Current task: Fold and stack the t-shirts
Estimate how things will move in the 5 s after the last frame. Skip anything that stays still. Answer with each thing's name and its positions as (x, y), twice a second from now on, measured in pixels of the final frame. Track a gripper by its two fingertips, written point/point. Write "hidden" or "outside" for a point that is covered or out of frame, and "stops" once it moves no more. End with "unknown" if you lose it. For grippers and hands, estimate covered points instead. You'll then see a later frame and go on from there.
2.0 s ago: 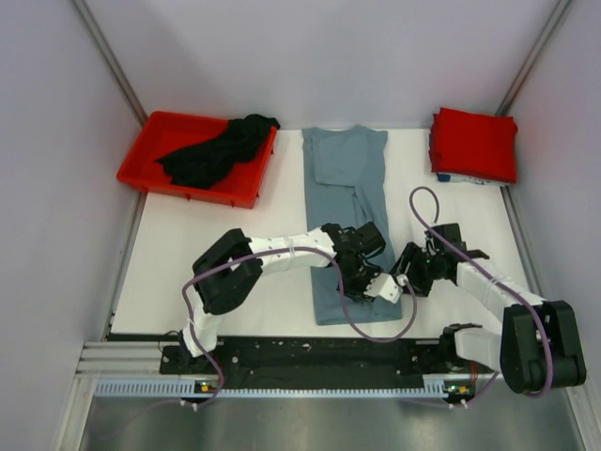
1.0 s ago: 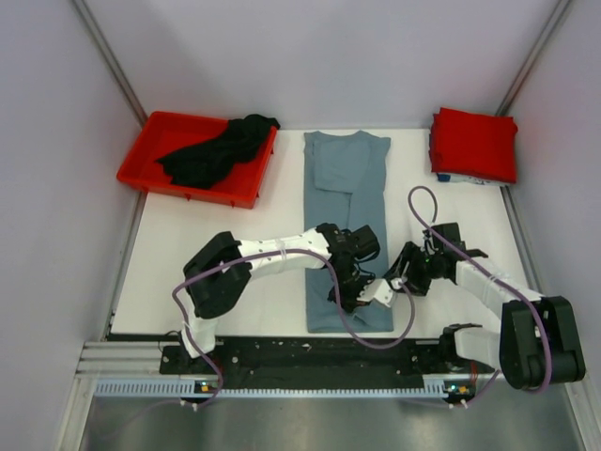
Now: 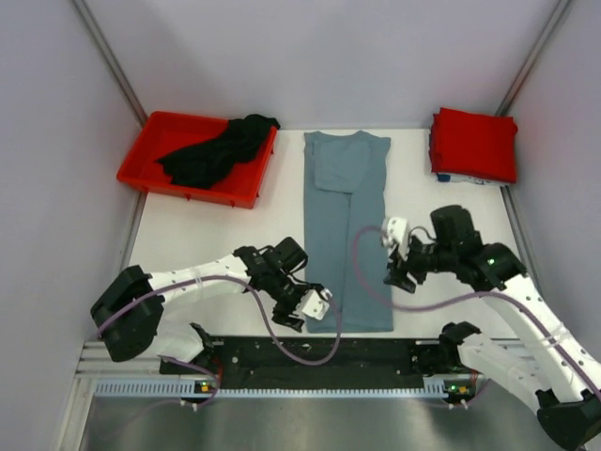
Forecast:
grey-blue t-shirt: (347, 232) (347, 232) (346, 229) (346, 212) (346, 202) (347, 198) stops
robot's left gripper: (314, 313)/(302, 332) (315, 323)/(304, 336) (314, 330)/(313, 330) (321, 266)/(321, 266) (317, 211)/(317, 211) (311, 211)/(311, 211) (312, 203)/(314, 207) (312, 196)/(315, 201) (313, 215)/(316, 218) (310, 211)/(316, 226) (311, 254)/(311, 275)
robot's right gripper: (384, 280)/(390, 259) (397, 329)/(387, 309) (385, 326)/(384, 325) (371, 271)/(371, 271) (370, 213)/(370, 213) (375, 207)/(375, 207) (377, 204)/(380, 198) (388, 186)/(388, 186) (378, 224)/(378, 224) (382, 209)/(388, 206) (381, 264)/(383, 247)

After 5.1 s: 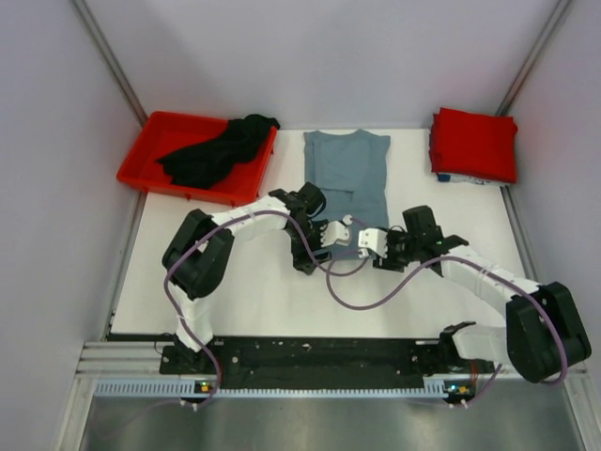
grey-blue t-shirt: (347, 195) (347, 195) (347, 195) (345, 217) (343, 255) (344, 251) (345, 242) (341, 234) stops
robot's left gripper: (311, 254)/(311, 274) (309, 256)/(310, 269) (311, 259)/(311, 259) (296, 274)/(296, 274) (281, 289)/(281, 289) (296, 228)/(296, 228) (305, 204)/(305, 204) (301, 198)/(301, 198) (274, 184)/(292, 197) (288, 205)/(307, 208) (310, 205)/(310, 205)
robot's right gripper: (380, 262)/(381, 245) (385, 258)/(384, 254) (386, 256)/(386, 256) (382, 268)/(382, 268) (384, 291)/(384, 291) (394, 236)/(394, 236) (392, 210)/(392, 210) (381, 202)/(383, 199) (383, 189)/(405, 188) (366, 203)/(384, 209) (363, 207)/(365, 209)

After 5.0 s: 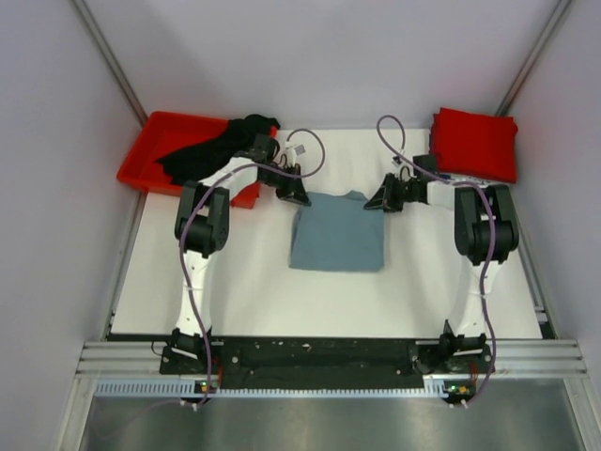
grey-blue t-shirt: (338, 232) (355, 213) (394, 182) (426, 154) (442, 138) (455, 125) (461, 123) (469, 126) (477, 137) (481, 139) (482, 140)
robot's left gripper: (310, 204)/(310, 204) (293, 186)/(311, 188) (274, 175)/(294, 184) (276, 179)/(295, 190) (275, 179)/(294, 191) (274, 181)/(293, 192) (274, 183)/(292, 194) (272, 181)/(291, 193) (271, 176)/(290, 189) (277, 182)/(295, 195) (257, 202)/(276, 223)
robot's right gripper: (364, 208)/(365, 208) (373, 187)/(374, 187) (411, 146)/(411, 145) (446, 114)/(446, 113) (459, 94)/(460, 94) (472, 77)/(473, 76) (476, 77)/(477, 76) (493, 80)/(494, 79) (494, 95)/(507, 83) (496, 75)/(534, 59) (435, 137)/(469, 133)

